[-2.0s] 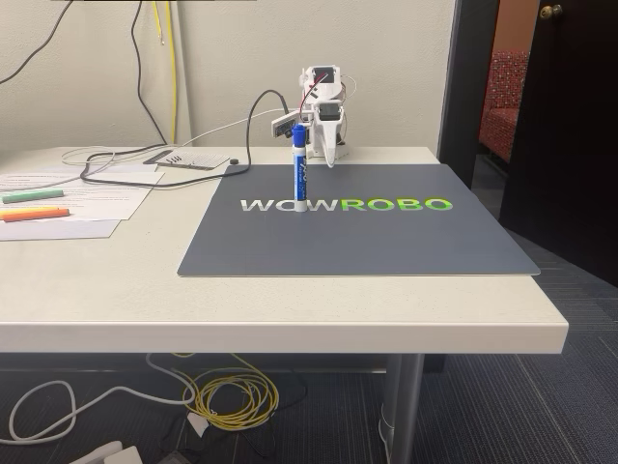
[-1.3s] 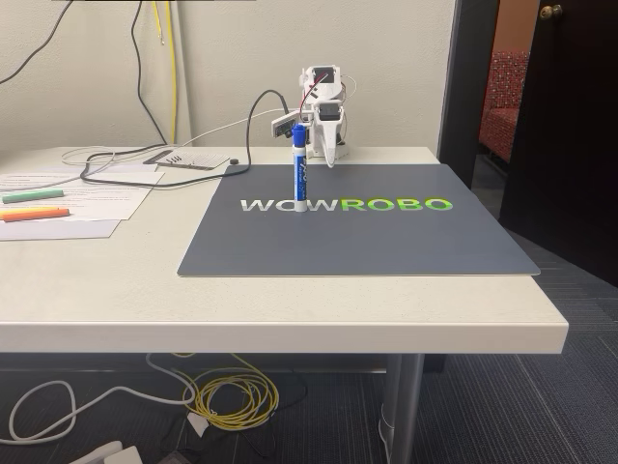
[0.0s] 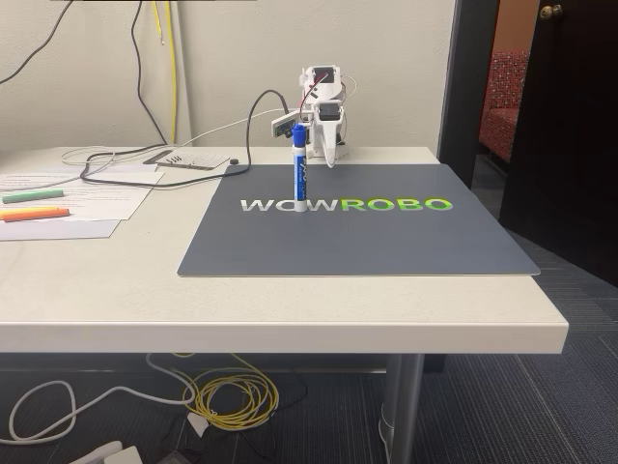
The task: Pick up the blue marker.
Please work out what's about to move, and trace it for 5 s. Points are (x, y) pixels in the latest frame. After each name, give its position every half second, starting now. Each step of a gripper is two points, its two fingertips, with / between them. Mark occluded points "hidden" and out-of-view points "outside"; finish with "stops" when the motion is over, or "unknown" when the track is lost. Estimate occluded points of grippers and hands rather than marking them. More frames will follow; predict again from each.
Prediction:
gripper: (334, 164)/(334, 164) (334, 164)/(334, 164) (334, 164)/(334, 164) (331, 154)/(331, 154) (322, 136)/(322, 135) (302, 130)/(302, 130) (294, 147)/(294, 147) (294, 153)/(295, 153) (295, 170)/(323, 165) (294, 171)/(325, 166) (280, 165)/(312, 159)

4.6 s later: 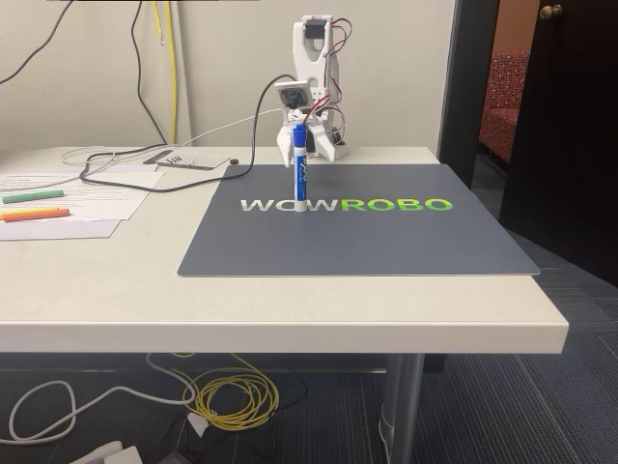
blue marker: (300, 168) (300, 168) (300, 168) (300, 168) (300, 168) (298, 167) (285, 171) (286, 174) (290, 176) (293, 172) (296, 167)
gripper: (291, 170)/(322, 164) (280, 164)/(311, 159) (278, 174)/(310, 169) (279, 187)/(311, 183) (279, 189)/(311, 184) (279, 189)/(298, 186) (279, 190)/(290, 188) (279, 189)/(287, 188) (280, 188)/(283, 188) (283, 190)/(285, 189) (286, 178)/(288, 178)

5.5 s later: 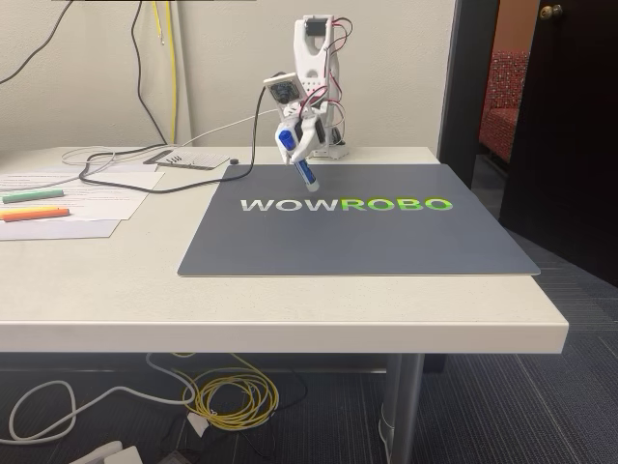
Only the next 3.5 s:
blue marker: (299, 161) (307, 140) (318, 114) (324, 90) (327, 78) (328, 73) stops
gripper: (289, 163)/(291, 162) (297, 145)/(298, 144) (308, 124)/(309, 123) (311, 104)/(311, 103) (313, 94)/(313, 93) (314, 90)/(313, 89) stops

